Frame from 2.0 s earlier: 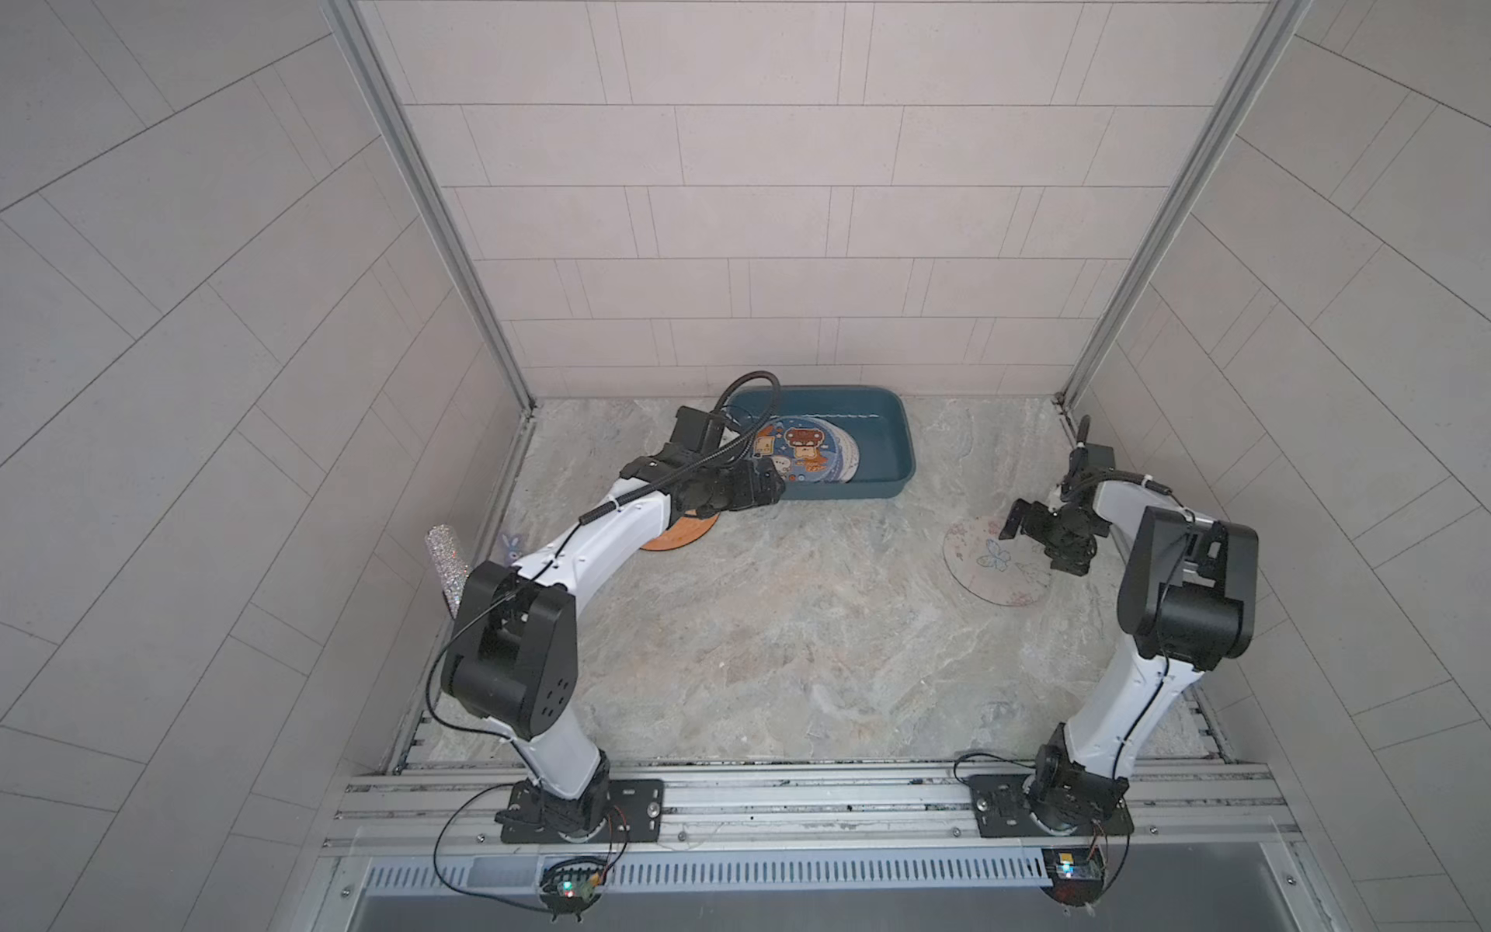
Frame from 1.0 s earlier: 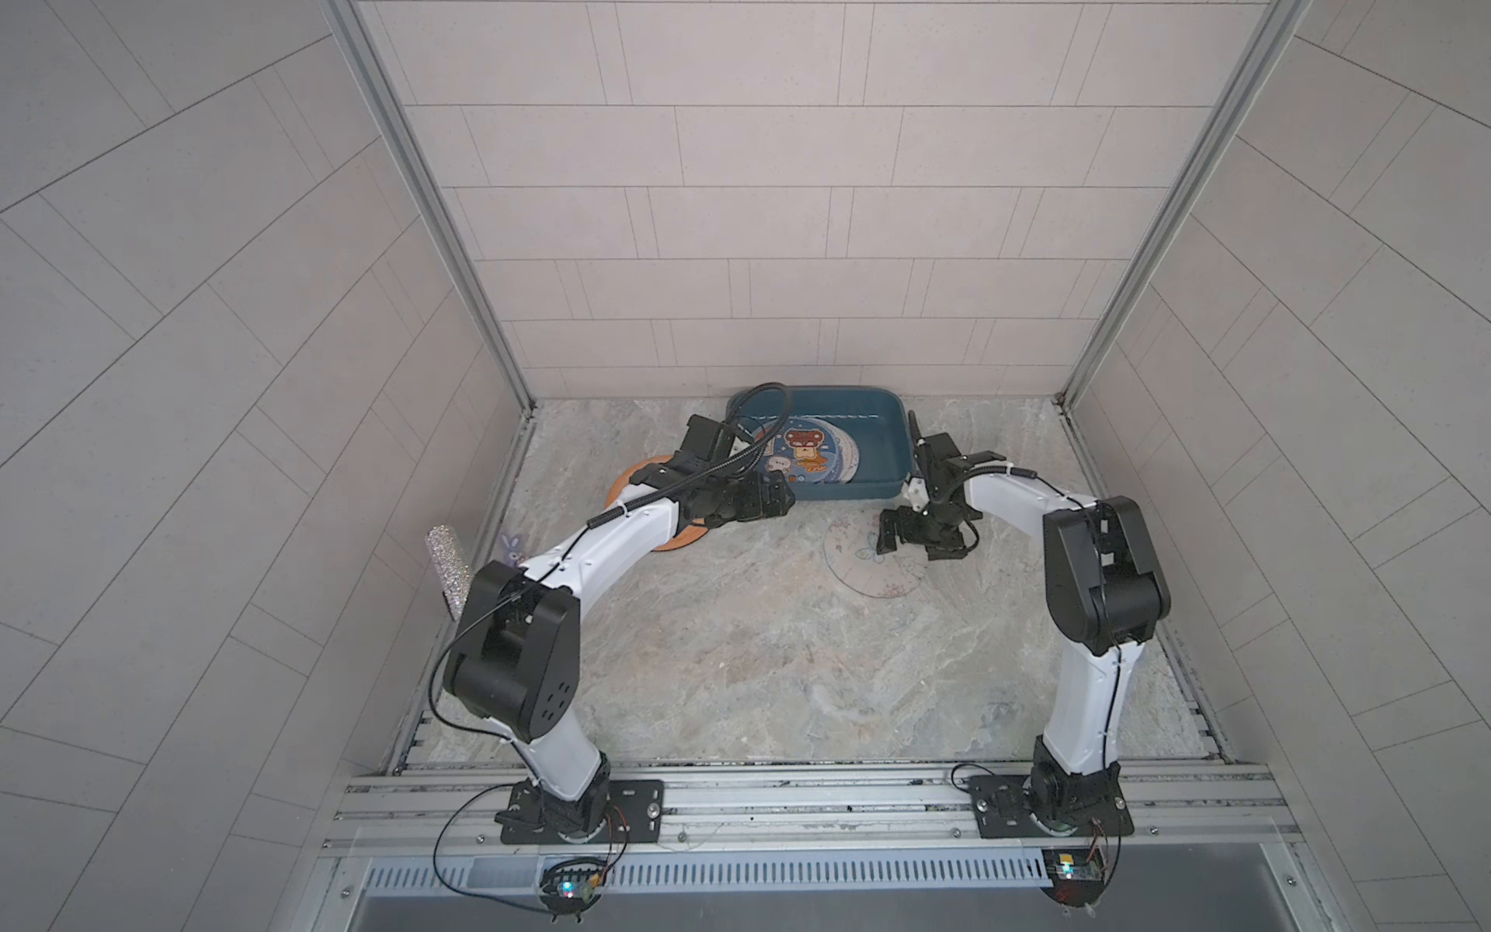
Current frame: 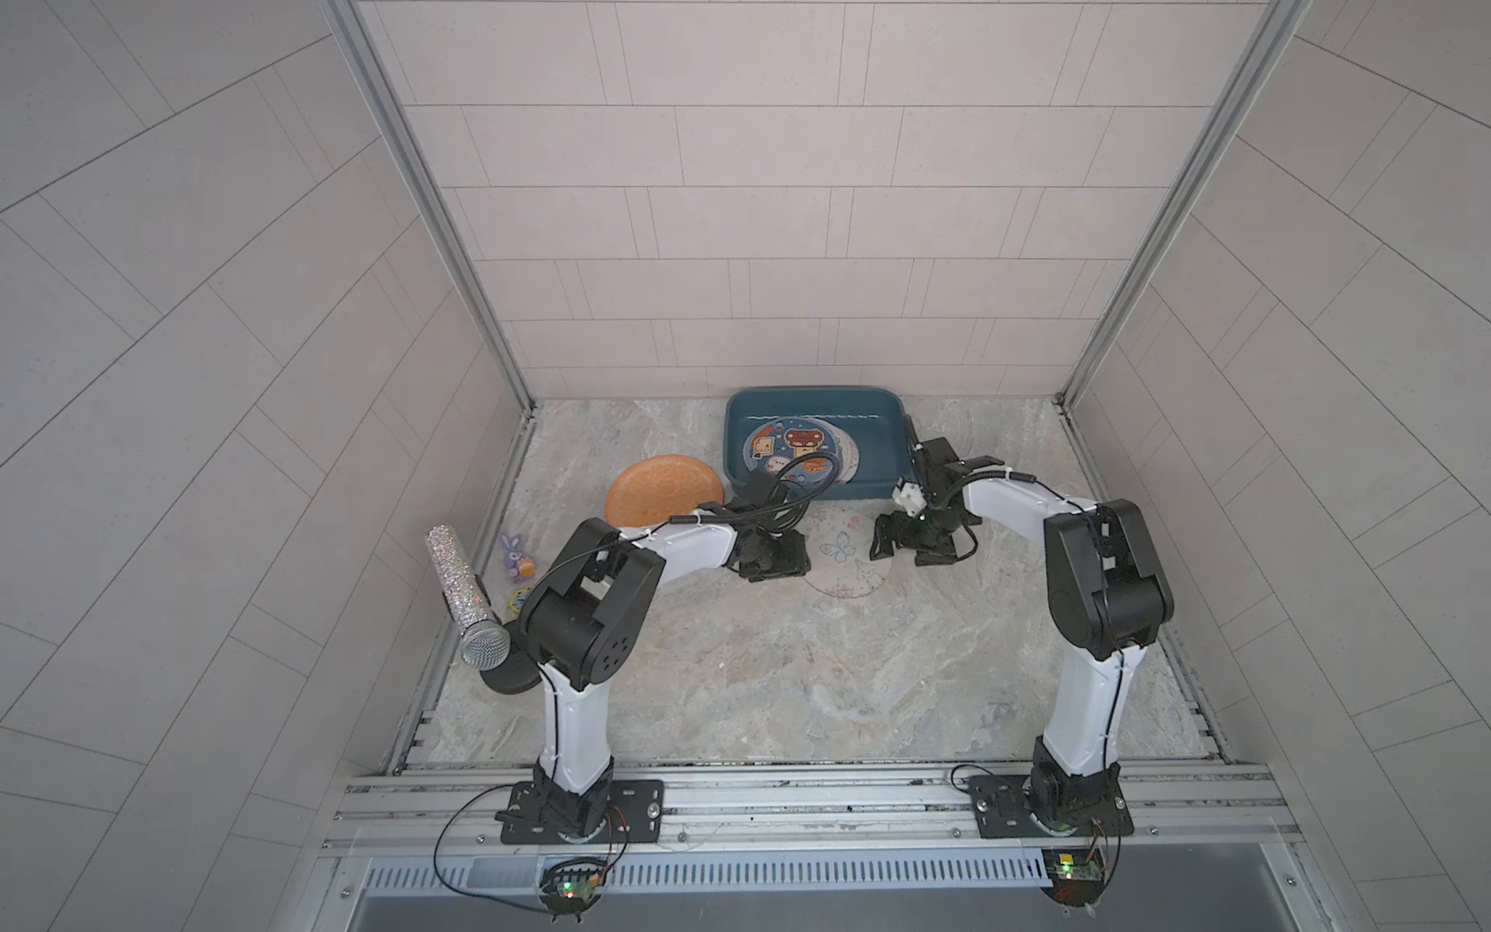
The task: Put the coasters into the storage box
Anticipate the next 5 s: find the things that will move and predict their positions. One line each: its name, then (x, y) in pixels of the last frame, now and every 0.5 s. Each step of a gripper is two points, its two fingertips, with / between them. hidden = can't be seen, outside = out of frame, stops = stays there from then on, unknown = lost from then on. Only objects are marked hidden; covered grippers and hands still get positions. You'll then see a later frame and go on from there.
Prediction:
pale patterned round coaster: (843, 552) (843, 552) (843, 552) (843, 551) (837, 550) (834, 534) (858, 462) (849, 443) (822, 447) (803, 450) (799, 450)
left gripper: (806, 571)/(806, 555) (809, 563)/(809, 548) (812, 559)/(812, 545) (813, 557)/(813, 547) (809, 557)/(809, 549) (813, 531)/(813, 524) (841, 466)/(841, 459) (833, 446)/(833, 439) (801, 446)/(803, 437) (780, 448)/(782, 433) (756, 447)/(761, 426)

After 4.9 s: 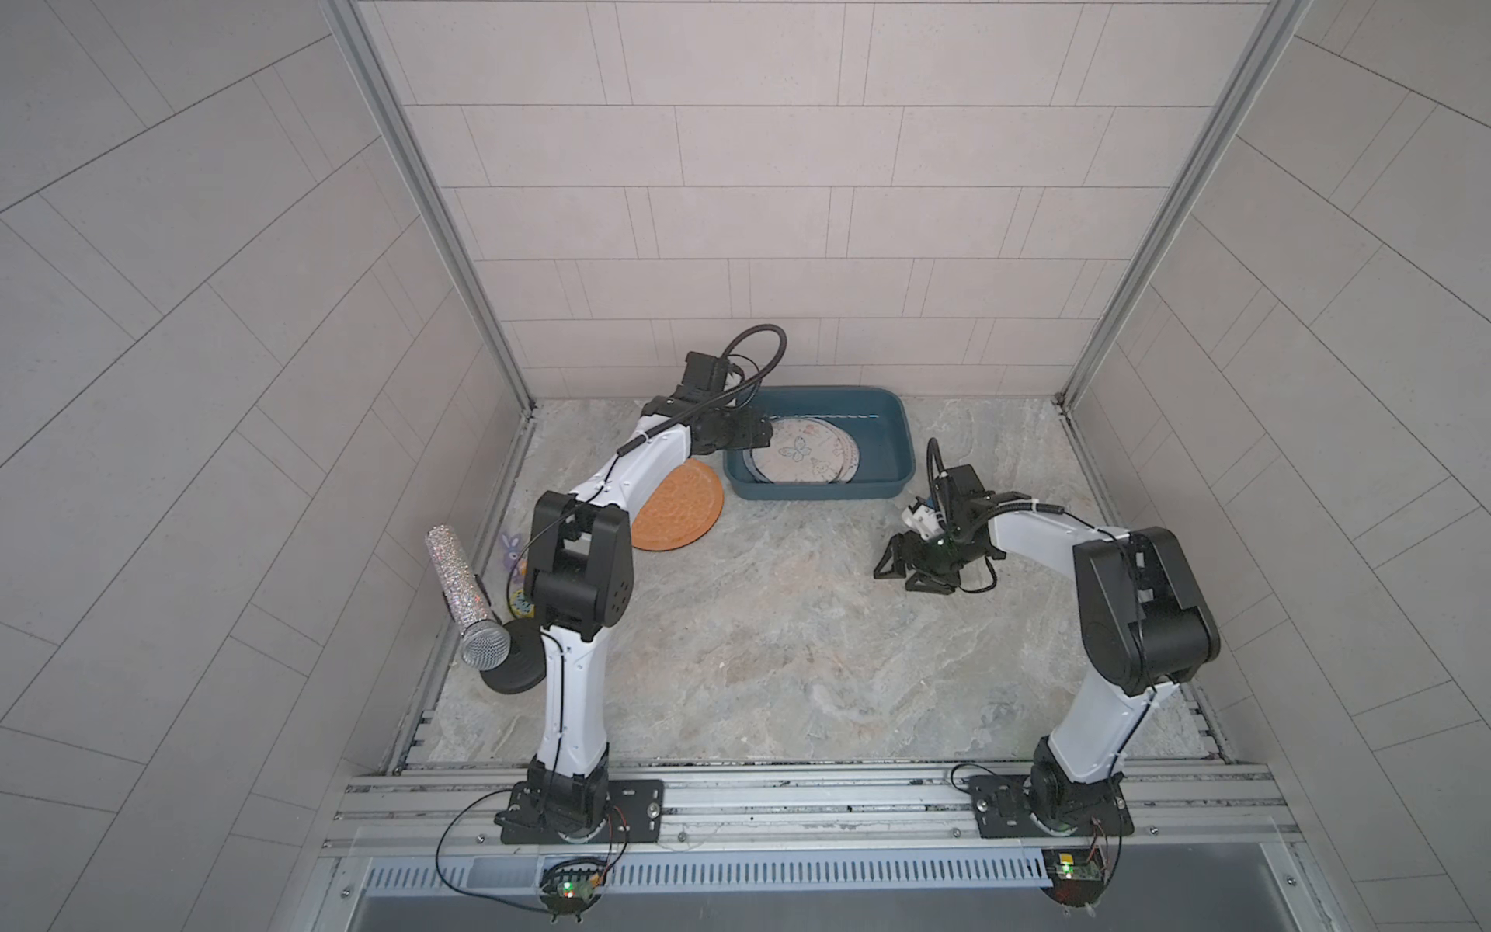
orange round coaster: (666, 501) (666, 501) (666, 501) (666, 501) (666, 501) (666, 501) (666, 501) (672, 514) (701, 560) (725, 593) (729, 599)
left gripper: (769, 445)/(771, 424) (707, 452)/(718, 435) (646, 460)/(665, 445) (638, 465)/(661, 451) (645, 468)/(669, 455) (654, 467)/(677, 455) (652, 461)/(676, 450) (652, 473)/(677, 465) (673, 514)/(700, 509) (687, 550)/(715, 542) (686, 576)/(709, 564)
right gripper: (874, 578)/(890, 552) (870, 575)/(887, 549) (867, 571)/(884, 546) (867, 567)/(883, 543) (867, 564)/(883, 541) (869, 566)/(885, 542) (866, 566)/(882, 541) (864, 564)/(881, 539) (870, 568)/(886, 542) (855, 585)/(871, 560) (811, 600)/(823, 574)

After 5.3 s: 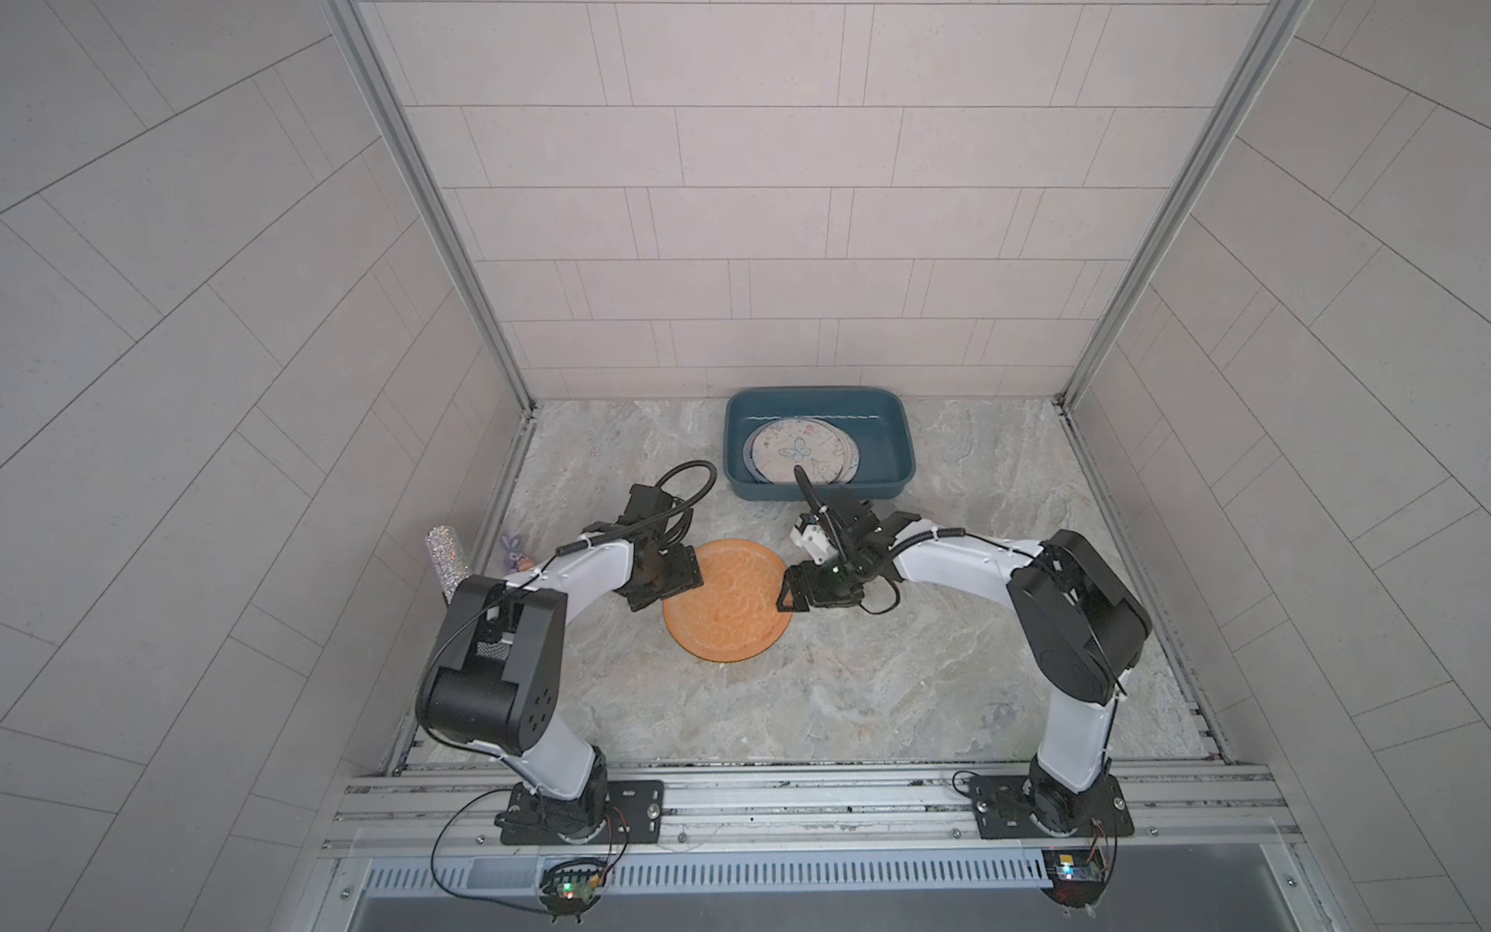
orange round coaster: (729, 599) (743, 599) (748, 598) (748, 592) (750, 594) (789, 558) (822, 506) (819, 442) (805, 433) (810, 439) (814, 442)
left gripper: (683, 592)/(701, 578) (692, 590)/(711, 576) (699, 592)/(718, 578) (701, 592)/(720, 578) (705, 591)/(723, 579) (728, 585)/(728, 564) (746, 580)/(732, 552) (749, 579)/(735, 550) (747, 576)/(733, 546) stops
right gripper: (778, 608)/(787, 582) (774, 599)/(783, 573) (778, 594)/(785, 571) (771, 594)/(778, 574) (778, 597)/(783, 585) (812, 563)/(816, 553) (840, 513)/(845, 505) (835, 451)/(841, 444) (821, 441)/(828, 434) (830, 450)/(837, 439) (840, 453)/(847, 436)

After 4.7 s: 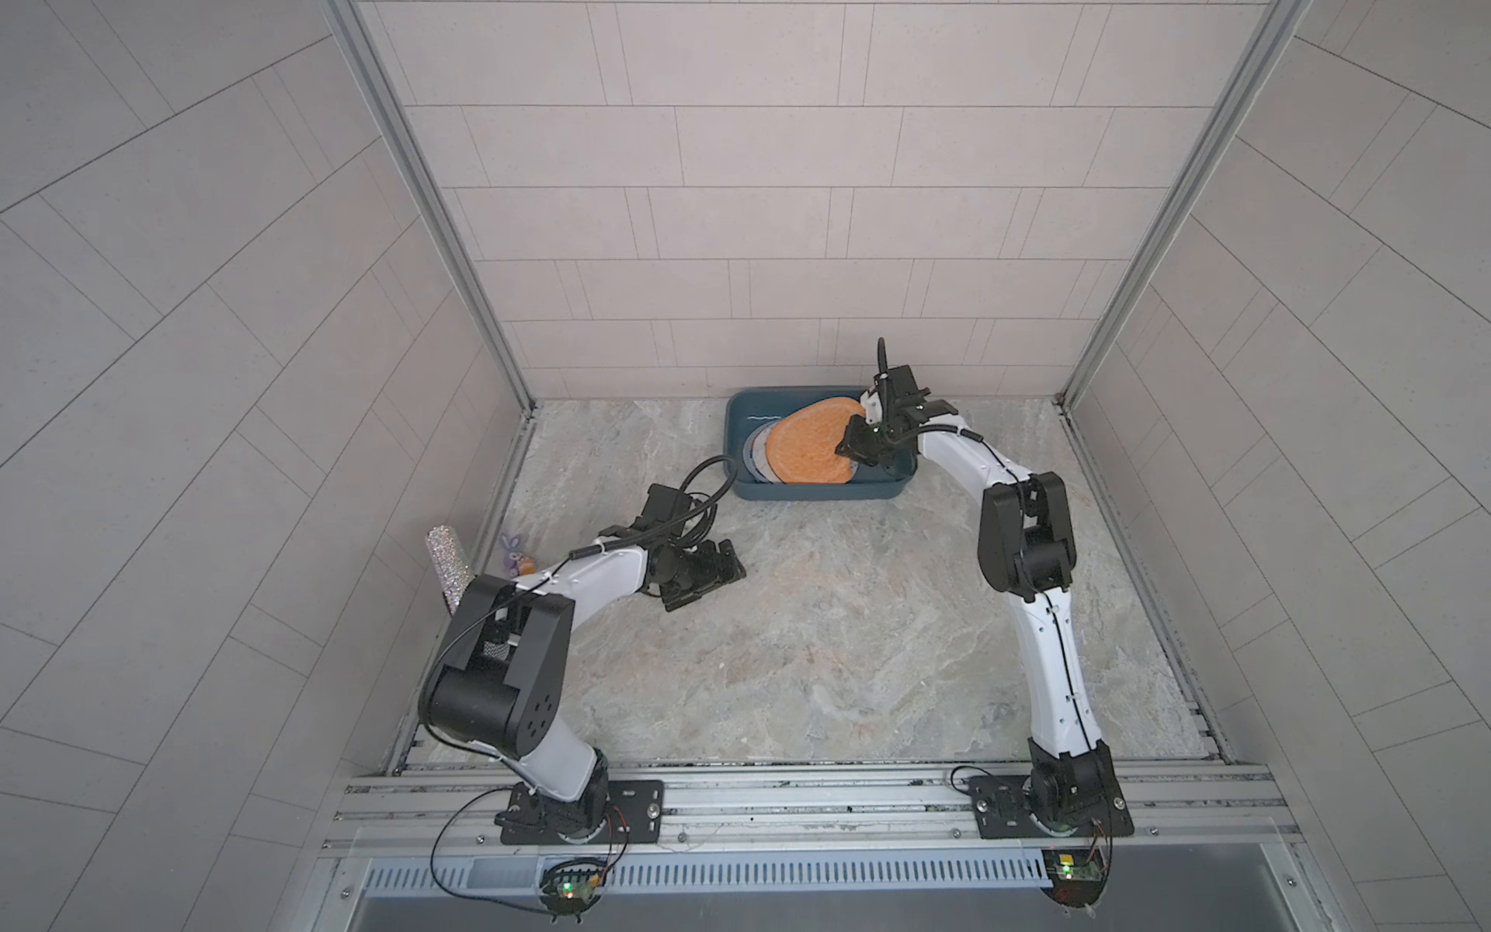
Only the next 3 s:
left gripper: (743, 576)/(729, 548) (732, 570)/(722, 539) (721, 565)/(714, 530) (678, 544)/(671, 511) (665, 548)/(658, 518) (657, 556)/(650, 530) (653, 558)/(646, 532)
right gripper: (836, 452)/(843, 438) (843, 454)/(850, 435) (849, 456)/(856, 431) (907, 501)/(906, 469) (929, 534)/(927, 501) (945, 563)/(943, 531) (949, 570)/(948, 538)

